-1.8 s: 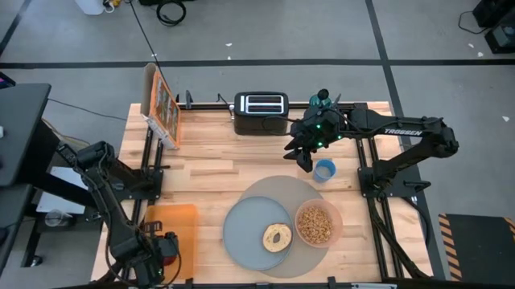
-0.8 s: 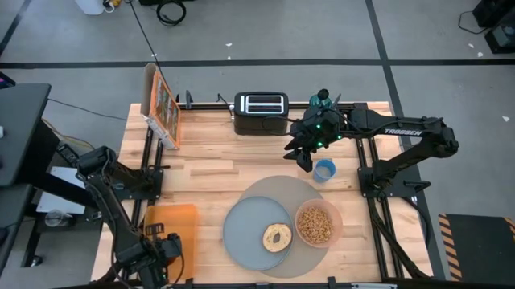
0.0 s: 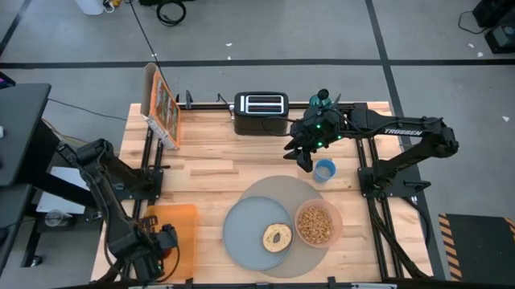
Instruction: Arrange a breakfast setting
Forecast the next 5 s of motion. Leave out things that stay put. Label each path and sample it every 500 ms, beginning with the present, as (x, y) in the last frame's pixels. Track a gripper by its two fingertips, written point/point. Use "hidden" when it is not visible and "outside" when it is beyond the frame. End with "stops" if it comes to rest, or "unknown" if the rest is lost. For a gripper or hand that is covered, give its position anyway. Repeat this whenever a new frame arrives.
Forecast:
red apple: (164, 250) (186, 229) (232, 219) (257, 225) (255, 232) stops
robot's left gripper: (159, 249)/(160, 250) (182, 226)/(182, 227) (231, 214)/(230, 214) (254, 223)/(254, 223) (252, 228)/(252, 229) (252, 229)/(251, 233) (252, 214)/(251, 223) (245, 195)/(246, 202) (238, 179)/(241, 186) (235, 179)/(237, 186) (233, 178)/(236, 185)
robot's right gripper: (284, 158)/(285, 150) (284, 158)/(285, 150) (286, 154)/(287, 146) (308, 139)/(310, 132) (315, 142)/(317, 135) (316, 143)/(317, 136) (317, 144)/(319, 137) (315, 130)/(318, 123) (317, 95)/(322, 89) stops

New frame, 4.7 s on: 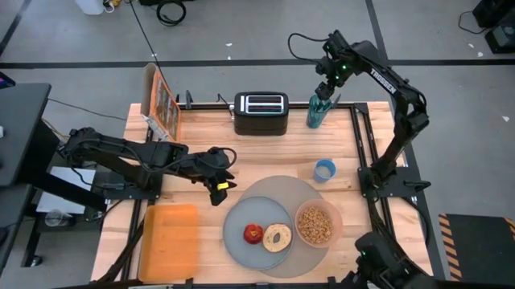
dark metal spoon: (319, 106) (318, 106) (317, 107) (316, 107) (320, 106) (322, 103) (313, 100) (305, 96) (299, 131) (294, 165) (288, 199)
robot's right gripper: (321, 94)/(328, 87) (320, 95)/(324, 90) (320, 93)/(323, 90) (320, 96)/(321, 95) (328, 92)/(328, 91) (337, 86)/(338, 85) (347, 78)/(348, 77) (318, 84)/(319, 84) (298, 126)/(298, 125) (291, 153)/(291, 152) (286, 176)/(285, 175)

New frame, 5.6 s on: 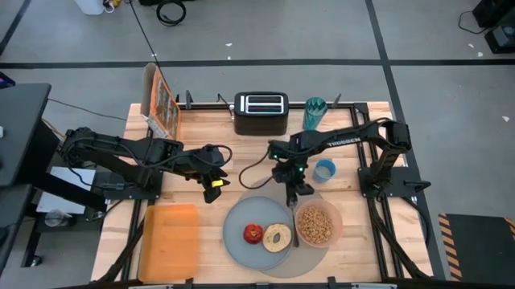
robot's left gripper: (228, 176)/(230, 183) (228, 176)/(230, 182) (229, 175)/(231, 182) (219, 157)/(221, 161) (197, 137)/(197, 138) (194, 137)/(194, 137) (191, 137)/(191, 137) (194, 150)/(194, 150) (193, 151)/(193, 151) (186, 140)/(186, 140) (183, 139)/(183, 139)
robot's right gripper: (288, 198)/(288, 198) (288, 196)/(288, 195) (288, 192)/(285, 186) (285, 159)/(285, 154) (309, 126)/(309, 122) (321, 124)/(321, 121) (328, 127)/(328, 124) (334, 133)/(333, 133) (335, 125)/(335, 124) (341, 124)/(340, 124) (344, 125)/(342, 124)

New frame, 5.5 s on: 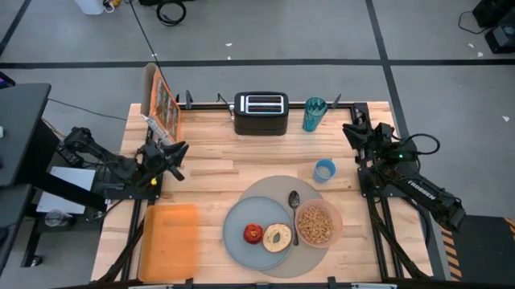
robot's left gripper: (186, 142)/(189, 145) (186, 142)/(189, 145) (186, 142)/(189, 145) (193, 152)/(195, 156) stops

